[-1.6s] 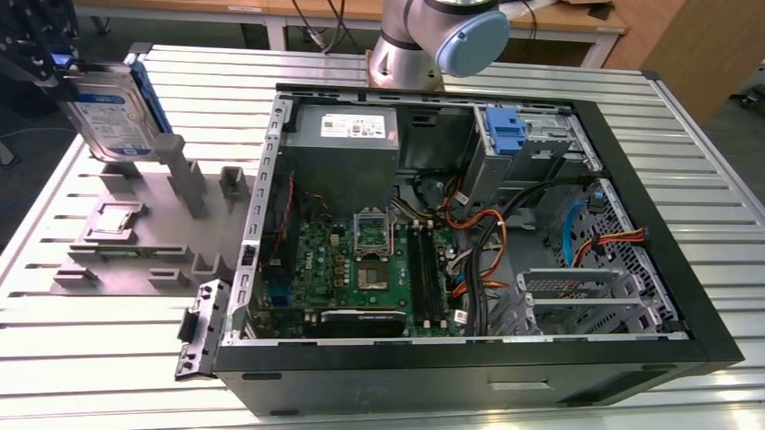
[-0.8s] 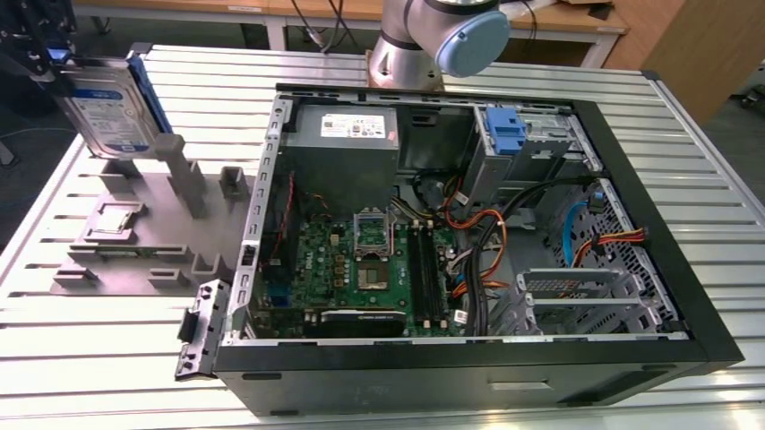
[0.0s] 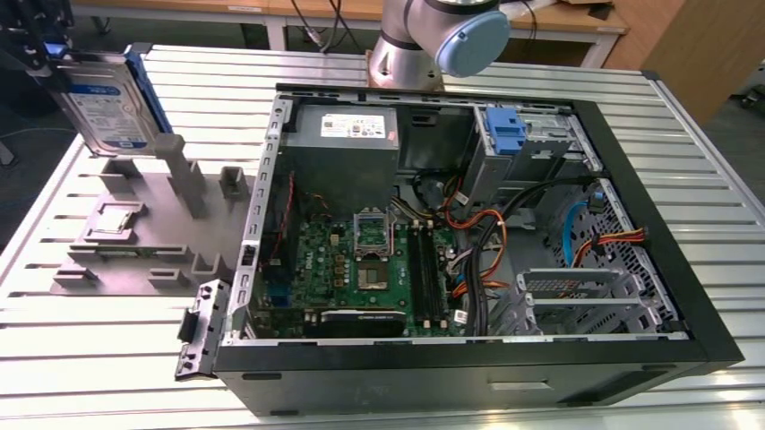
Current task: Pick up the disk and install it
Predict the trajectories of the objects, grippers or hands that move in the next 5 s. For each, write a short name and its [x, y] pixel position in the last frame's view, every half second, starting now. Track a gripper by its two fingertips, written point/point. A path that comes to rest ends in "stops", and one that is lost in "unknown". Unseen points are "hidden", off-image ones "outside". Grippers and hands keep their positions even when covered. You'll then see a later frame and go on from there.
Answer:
black robot gripper: [59, 84]/[69, 62] [58, 82]/[68, 61] [57, 81]/[68, 59] [56, 80]/[67, 58] [55, 78]/[66, 57] [54, 77]/[65, 55] [53, 75]/[64, 54] [52, 73]/[63, 52] [51, 72]/[62, 50] stops

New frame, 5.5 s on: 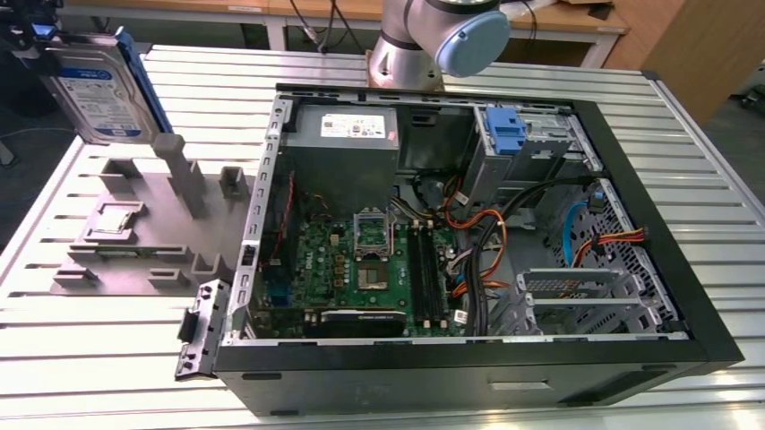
hard disk in blue caddy: [104, 90] [103, 87] [102, 85] [100, 82] [100, 80] [98, 78] [97, 75] [96, 73] [94, 70] [93, 66] [91, 63]
black robot gripper: [47, 66]/[57, 43] [45, 62]/[56, 40] [43, 60]/[54, 37] [41, 57]/[51, 35] [40, 55]/[51, 32] [37, 51]/[49, 29] [35, 48]/[47, 25] [33, 44]/[45, 21] [31, 40]/[43, 17] [28, 36]/[40, 13] [25, 31]/[37, 8]

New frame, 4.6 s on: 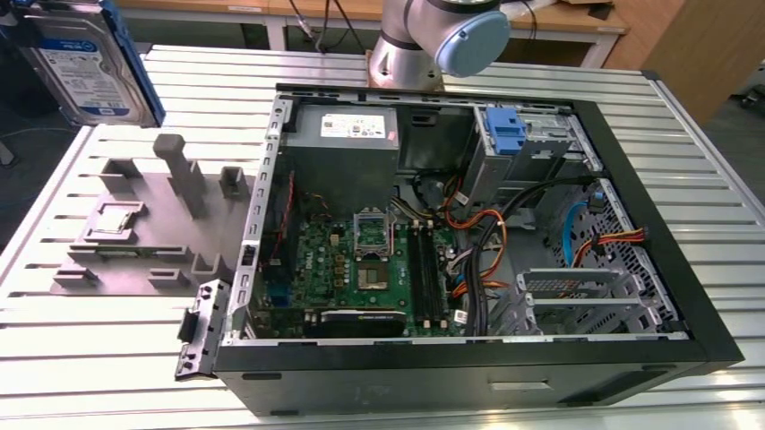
hard disk in blue caddy: [92, 66] [91, 62] [89, 58] [87, 54] [85, 50] [83, 46] [82, 41] [80, 38] [78, 34] [76, 31] [74, 27]
black robot gripper: [27, 35]/[39, 12] [25, 30]/[36, 7] [21, 25]/[34, 4] [18, 20]/[31, 3] [15, 15]/[28, 2] [12, 9]/[25, 1] [9, 4]/[22, 0] outside outside outside outside

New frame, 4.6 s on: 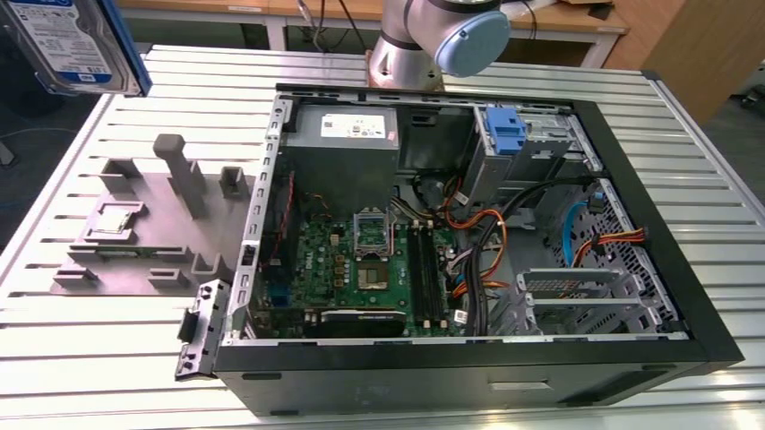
hard disk in blue caddy: [75, 30] [73, 26] [72, 22] [70, 19] [68, 15] [66, 12] [65, 10] [65, 10] [68, 10] [71, 10] [76, 10]

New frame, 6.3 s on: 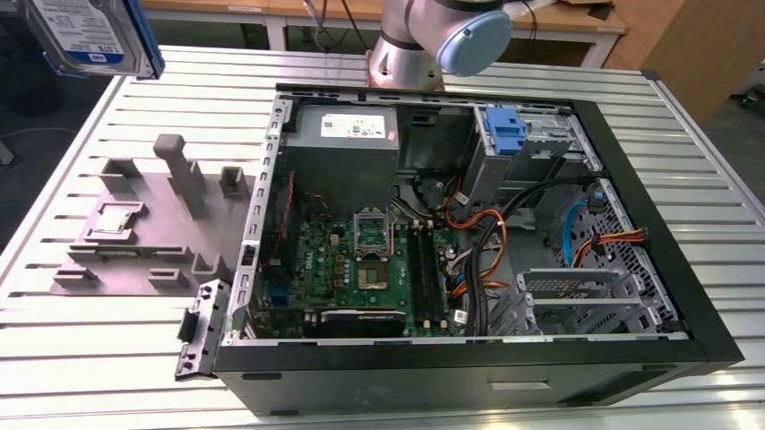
hard disk in blue caddy: [90, 11] [93, 11] [97, 11] [101, 12] [105, 12] [110, 12] stops

